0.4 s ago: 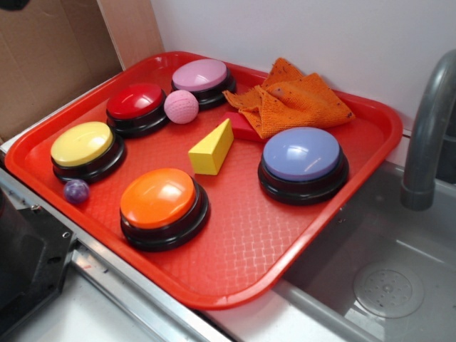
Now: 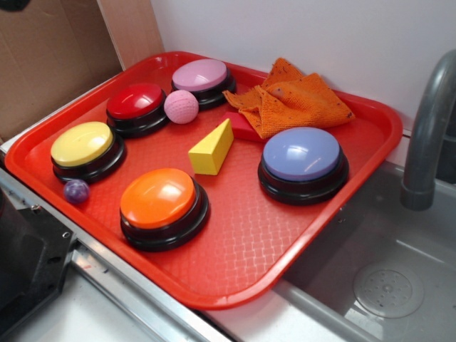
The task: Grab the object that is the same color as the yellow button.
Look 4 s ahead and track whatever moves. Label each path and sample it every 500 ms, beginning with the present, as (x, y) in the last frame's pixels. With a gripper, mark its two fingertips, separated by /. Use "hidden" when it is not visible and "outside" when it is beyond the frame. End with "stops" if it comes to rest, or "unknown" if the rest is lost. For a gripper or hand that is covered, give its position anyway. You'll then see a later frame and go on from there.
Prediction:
yellow triangular block: (212, 149) (212, 149) (212, 149) (212, 149) (212, 149) (205, 124) (192, 83) (179, 42) (171, 17)
robot's right gripper: outside/(23, 6) (64, 27)/(103, 38) (133, 83)/(176, 92) (164, 125)/(206, 131) (186, 154)/(228, 161) (189, 163)/(223, 170) (193, 160)/(221, 167) (163, 91)/(190, 102) (120, 16)/(147, 28)

